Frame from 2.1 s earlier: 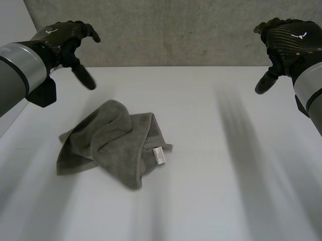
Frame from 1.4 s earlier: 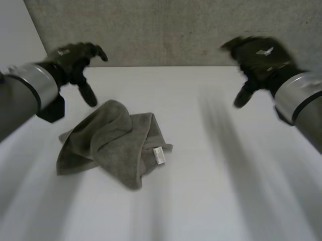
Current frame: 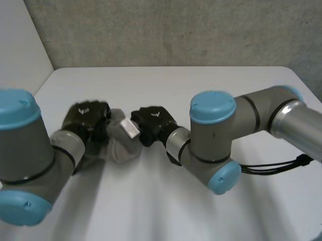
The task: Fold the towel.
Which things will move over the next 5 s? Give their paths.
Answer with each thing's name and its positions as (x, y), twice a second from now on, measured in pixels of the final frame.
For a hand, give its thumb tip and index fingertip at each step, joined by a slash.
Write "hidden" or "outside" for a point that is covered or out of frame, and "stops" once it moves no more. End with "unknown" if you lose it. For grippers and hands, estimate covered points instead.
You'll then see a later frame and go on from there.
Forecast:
gray towel: (110, 141) (167, 58) (173, 119) (180, 181) (180, 181) (161, 137) (137, 83) (126, 65) (133, 101) (139, 138) (142, 152)
left hand: (104, 139)/(109, 122) (122, 7)/(124, 0) (133, 82)/(139, 60) (144, 158)/(153, 120) (133, 166)/(143, 137) (115, 111)/(124, 94) (97, 42)/(103, 35) (90, 20)/(95, 19) (101, 68)/(106, 65) (113, 117)/(116, 111) (118, 135)/(121, 128)
right hand: (142, 138)/(133, 123) (215, 16)/(209, 6) (208, 98)/(193, 67) (201, 180)/(177, 128) (177, 193)/(165, 143) (170, 131)/(160, 97) (167, 50)/(157, 37) (168, 27)/(160, 23) (177, 92)/(171, 80) (186, 157)/(182, 137) (191, 178)/(188, 159)

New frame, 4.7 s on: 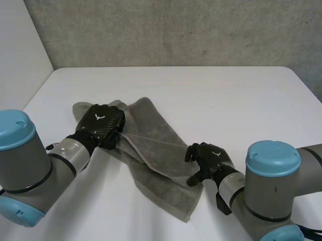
gray towel: (142, 152) (142, 152) (143, 151) (150, 146) (157, 141) (162, 138) (172, 121) (180, 108) (166, 121) (161, 79) (161, 125)
left hand: (117, 137)/(121, 130) (118, 133)/(121, 127) (119, 131)/(123, 124) (123, 132)/(127, 124) (127, 134)/(132, 125) (127, 131)/(132, 122) (104, 85)/(107, 77) (83, 39)/(85, 31) (96, 65)/(100, 56) (80, 66)/(84, 57) (93, 136)/(98, 130)
right hand: (189, 183)/(187, 160) (192, 174)/(189, 158) (197, 164)/(194, 156) (210, 155)/(207, 147) (224, 146)/(220, 139) (231, 141)/(228, 135) (248, 90)/(244, 83) (259, 24)/(254, 16) (229, 38)/(223, 28) (235, 33)/(226, 19) (235, 144)/(211, 114)

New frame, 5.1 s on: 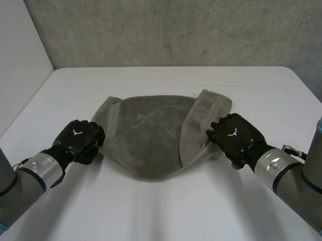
gray towel: (160, 135) (162, 138) (162, 138) (164, 135) (167, 132) (170, 129) (173, 129) (176, 130) (176, 130) (175, 115) (172, 104)
left hand: (96, 151)/(101, 144) (96, 152)/(100, 145) (94, 152)/(98, 146) (94, 152)/(98, 146) (94, 152)/(98, 146) (94, 153)/(98, 146) (94, 136)/(97, 129) (94, 118)/(97, 111) (94, 115)/(97, 108) (86, 100)/(89, 92) (74, 68)/(76, 59)
right hand: (235, 167)/(208, 133) (205, 181)/(179, 137) (192, 174)/(172, 146) (213, 160)/(199, 138) (235, 146)/(226, 130) (256, 132)/(253, 122) (255, 150)/(243, 129) (254, 169)/(232, 136) (242, 172)/(226, 152) (258, 123)/(248, 111) (273, 71)/(264, 60)

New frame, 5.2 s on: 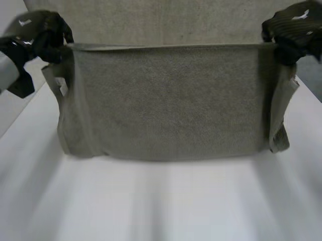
gray towel: (170, 101) (158, 63) (162, 86) (168, 116) (173, 118) (180, 122) (178, 123) (176, 131) (179, 131) (194, 131) (199, 133)
left hand: (68, 52)/(70, 42) (67, 26)/(69, 17) (73, 71)/(75, 63) (79, 110)/(81, 103) (75, 106)/(77, 99) (69, 99)/(71, 91) (95, 94)/(97, 88) (96, 112)/(103, 80) (99, 136)/(102, 106) (94, 128)/(97, 120) (95, 130)/(100, 121)
right hand: (277, 53)/(267, 40) (247, 33)/(237, 19) (236, 97)/(224, 85) (241, 146)/(230, 135) (267, 130)/(258, 119) (301, 99)/(295, 92) (262, 94)/(254, 84) (265, 106)/(251, 68) (266, 150)/(250, 119) (276, 125)/(266, 109) (241, 80)/(232, 65)

